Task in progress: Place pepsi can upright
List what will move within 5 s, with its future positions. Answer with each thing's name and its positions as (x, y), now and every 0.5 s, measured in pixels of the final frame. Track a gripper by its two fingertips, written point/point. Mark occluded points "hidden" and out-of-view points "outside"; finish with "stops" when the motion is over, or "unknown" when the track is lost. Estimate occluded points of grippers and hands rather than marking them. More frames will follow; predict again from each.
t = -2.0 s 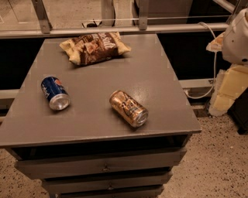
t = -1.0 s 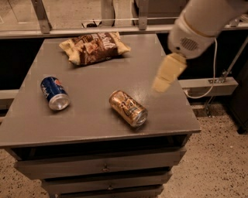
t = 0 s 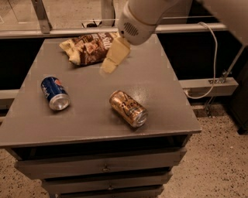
blue pepsi can: (55, 93) (55, 93) (55, 93) (55, 93) (55, 93) (56, 93) (59, 90) (62, 86) (71, 79) (75, 72) (71, 67)
robot gripper with yellow fingers: (103, 75)/(125, 42) (68, 68)/(97, 43) (43, 71)/(83, 53) (28, 79)/(78, 65) (24, 90)/(79, 72) (30, 95)/(77, 78) (48, 97)/(71, 87) (51, 92)/(72, 81) (56, 82)/(76, 72) (59, 73)/(77, 64) (55, 66)/(74, 57)

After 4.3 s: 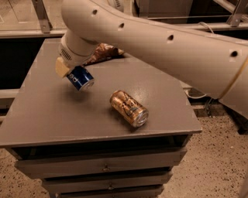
blue pepsi can: (76, 74) (73, 69) (69, 63) (63, 53) (55, 45) (50, 50) (46, 56) (46, 57) (47, 57) (52, 55) (55, 56)
robot gripper with yellow fingers: (60, 75)/(78, 66) (56, 68)/(75, 59) (52, 61)/(72, 53) (45, 51)/(66, 43) (37, 43)/(57, 35) (32, 47)/(51, 38) (28, 51)/(46, 41) (29, 52)/(45, 41) (29, 53)/(46, 41) (34, 53)/(50, 39) (39, 55)/(54, 40)

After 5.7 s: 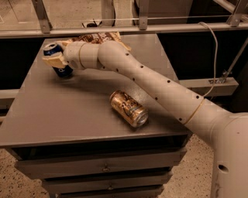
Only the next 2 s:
robot gripper with yellow fingers: (43, 59)/(57, 44) (42, 62)/(58, 44) (46, 71)/(65, 43) (53, 77)/(74, 42) (62, 76)/(81, 42)

